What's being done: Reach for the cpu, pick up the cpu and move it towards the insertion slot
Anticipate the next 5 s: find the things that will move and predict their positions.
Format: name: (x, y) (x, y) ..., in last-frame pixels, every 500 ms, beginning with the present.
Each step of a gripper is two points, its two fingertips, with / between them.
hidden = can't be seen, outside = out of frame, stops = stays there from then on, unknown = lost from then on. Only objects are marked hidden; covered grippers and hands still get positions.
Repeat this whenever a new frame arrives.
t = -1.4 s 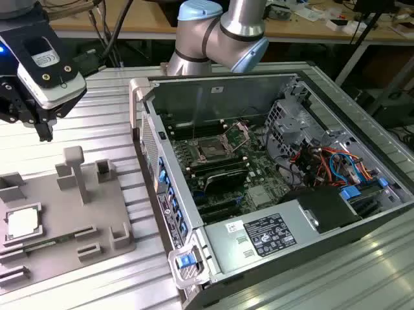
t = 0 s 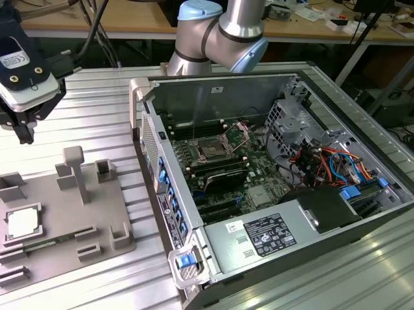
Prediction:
gripper: (32, 148)/(31, 148) (21, 150)/(20, 150) (2, 153)/(2, 153) outside outside outside (4, 157)/outside (3, 161)/outside (8, 167)/outside (12, 172)/outside (13, 174)/outside

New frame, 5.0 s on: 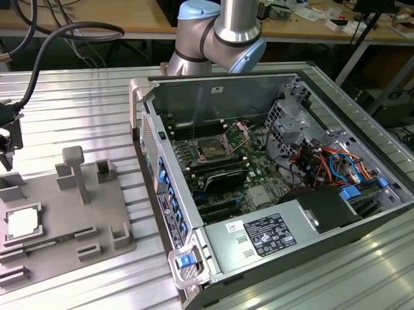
gripper: (13, 174)/outside (13, 174)/outside (13, 174)/outside (14, 176)/outside (15, 179)/outside (16, 179)/outside (16, 180)/outside (16, 180)/outside (17, 181)/outside stops

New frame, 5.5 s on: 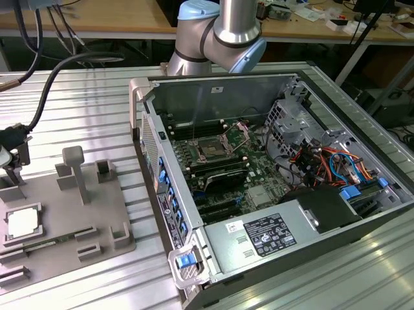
gripper: (20, 187)/outside (21, 189)/outside (23, 193)/outside (23, 194)/outside (24, 194)/outside (24, 194)/outside (24, 195)/outside (25, 197)/outside (27, 199)/outside (27, 201)/outside (28, 204)/outside

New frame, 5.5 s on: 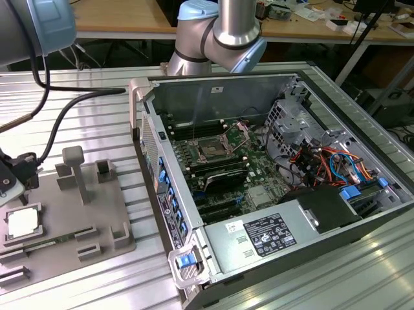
gripper: (29, 207)/outside (30, 209)/outside (30, 210)/outside (30, 210)/outside (30, 210)/outside (31, 210)/outside (32, 212)/outside (35, 214)/outside (35, 215)/outside (38, 217)/outside (41, 217)/(3, 229)

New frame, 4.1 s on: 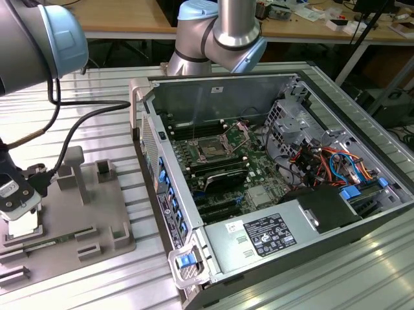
gripper: (36, 215)/outside (38, 217)/outside (41, 218)/(3, 229) (42, 218)/(5, 230) (42, 218)/(5, 230) (42, 219)/(5, 230) (43, 220)/(6, 231) (44, 221)/(7, 232) (46, 222)/(9, 233) stops

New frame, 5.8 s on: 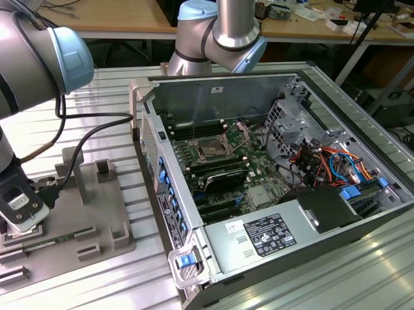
silver square CPU: (23, 222) (23, 222) (22, 222) (22, 221) (19, 217) (17, 214) (17, 214) (17, 214) (15, 212) (14, 210) (13, 208)
gripper: (45, 225)/(12, 234) (44, 225)/(13, 234) (44, 226)/(15, 234) (43, 226)/(14, 234) (41, 223)/(12, 231) (39, 220)/(9, 228) (39, 220)/(9, 228) (39, 220)/(9, 228) (38, 219)/(8, 227) (37, 217)/(7, 226) (36, 216)/(5, 224)

